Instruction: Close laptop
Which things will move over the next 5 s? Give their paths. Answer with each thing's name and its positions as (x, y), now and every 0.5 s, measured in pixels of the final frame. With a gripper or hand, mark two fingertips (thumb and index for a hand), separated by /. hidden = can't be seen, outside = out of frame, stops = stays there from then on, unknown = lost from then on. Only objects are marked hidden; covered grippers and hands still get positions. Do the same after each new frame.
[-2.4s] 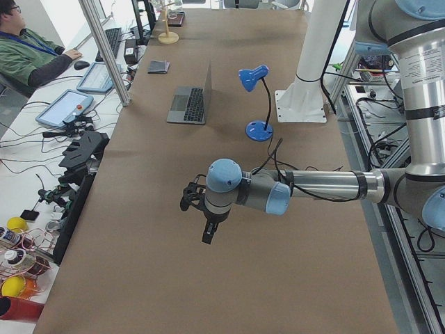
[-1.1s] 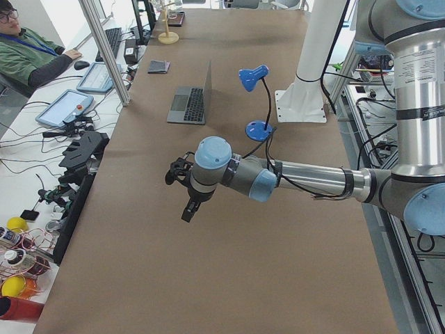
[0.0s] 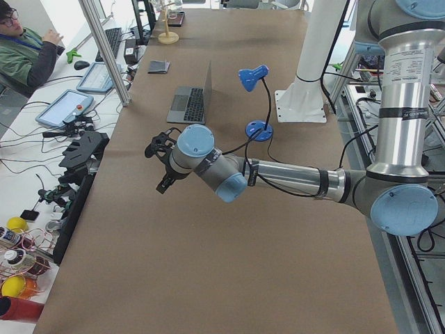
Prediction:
person's right hand: (54, 31)/(63, 36) (31, 24)/(32, 24) (10, 17)/(5, 13) outside outside outside outside outside outside outside outside
robot's left gripper: (162, 189)/(177, 171) (188, 156)/(191, 151) (205, 126)/(205, 126) (217, 101)/(217, 101) (223, 92)/(223, 92) (221, 92)/(221, 92) (211, 93)/(211, 93) (198, 97)/(198, 97) (186, 101)/(186, 101) (176, 111)/(176, 111) (175, 111)/(175, 111)
robot's right gripper: (224, 8)/(221, 4) (224, 13)/(224, 13) (223, 26)/(223, 26) (224, 42)/(224, 42) (225, 56)/(225, 56) (218, 63)/(218, 63) (211, 66)/(211, 66) (204, 68)/(204, 68) (192, 72)/(192, 72) (182, 80)/(182, 80) (181, 79)/(181, 79)

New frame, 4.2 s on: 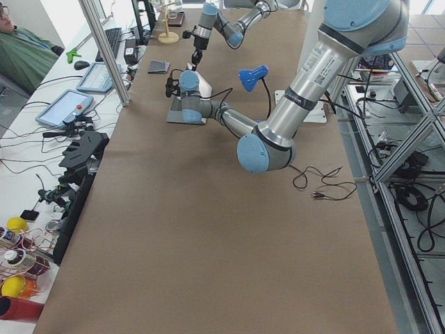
robot's left gripper: (182, 105)/(182, 105) (175, 113)/(175, 113) (175, 107)/(175, 107) (174, 104)/(174, 104) (159, 146)/(164, 134) (159, 208)/(171, 188) (177, 245)/(188, 222) (193, 254)/(203, 230) (195, 251)/(204, 227) (193, 242)/(203, 219) (193, 242)/(203, 219)
robot's right gripper: (186, 75)/(186, 75) (181, 81)/(181, 81) (180, 74)/(180, 74) (185, 55)/(186, 55) (197, 34)/(199, 30) (216, 17)/(215, 10) (228, 10)/(227, 3) (236, 11)/(235, 3) stops

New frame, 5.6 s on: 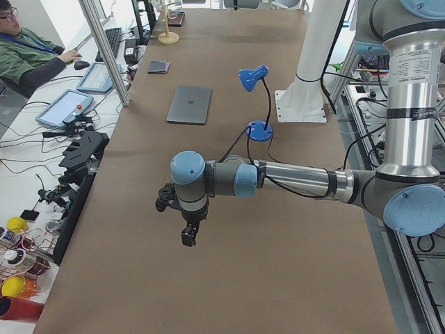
green-handled reacher stick: (89, 37) (89, 37) (89, 37) (89, 37) (89, 37) (89, 36) (85, 35) (72, 30) (66, 31) (63, 36) (61, 38)
person's right hand: (76, 50)/(82, 55) (76, 50)/(82, 55) (75, 50)/(82, 55) (75, 49)/(82, 55) (74, 49)/(81, 54) (73, 48)/(79, 53) (71, 47)/(76, 52) (66, 46)/(71, 51) (56, 53)/(60, 57) (42, 63)/(46, 67) (35, 68)/(39, 72)

